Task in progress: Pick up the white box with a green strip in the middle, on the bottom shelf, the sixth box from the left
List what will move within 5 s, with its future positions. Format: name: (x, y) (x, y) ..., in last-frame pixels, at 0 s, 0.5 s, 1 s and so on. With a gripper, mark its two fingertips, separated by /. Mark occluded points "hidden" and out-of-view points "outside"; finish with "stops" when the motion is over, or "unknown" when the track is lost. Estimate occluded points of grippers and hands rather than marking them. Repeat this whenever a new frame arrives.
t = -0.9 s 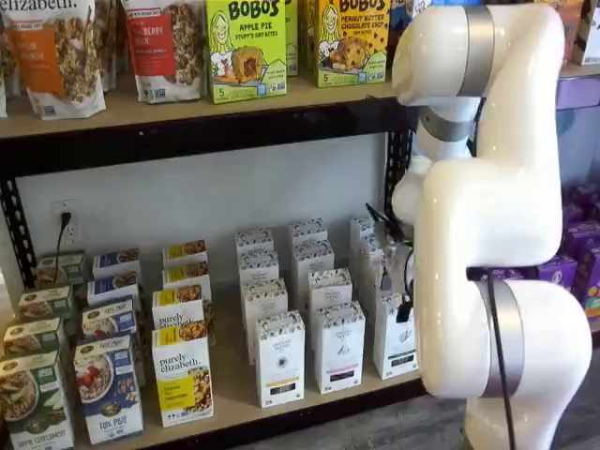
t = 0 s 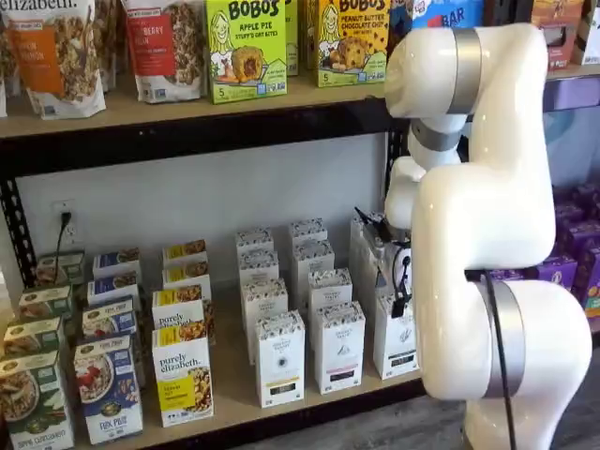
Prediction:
white box with green strip: (398, 335) (398, 335) (398, 335) (399, 335) (399, 336) (400, 337) (400, 339) (400, 339) (400, 340) (407, 347) (409, 335)
robot gripper: (397, 317)/(387, 293) (398, 324)/(388, 300) (399, 330)/(389, 306) (399, 336)/(389, 312) (399, 336)/(390, 314) (399, 336)/(391, 316) (400, 336)/(392, 318) (400, 334)/(393, 316) (401, 332)/(394, 315) (408, 337)/(399, 320) (411, 325)/(402, 307)

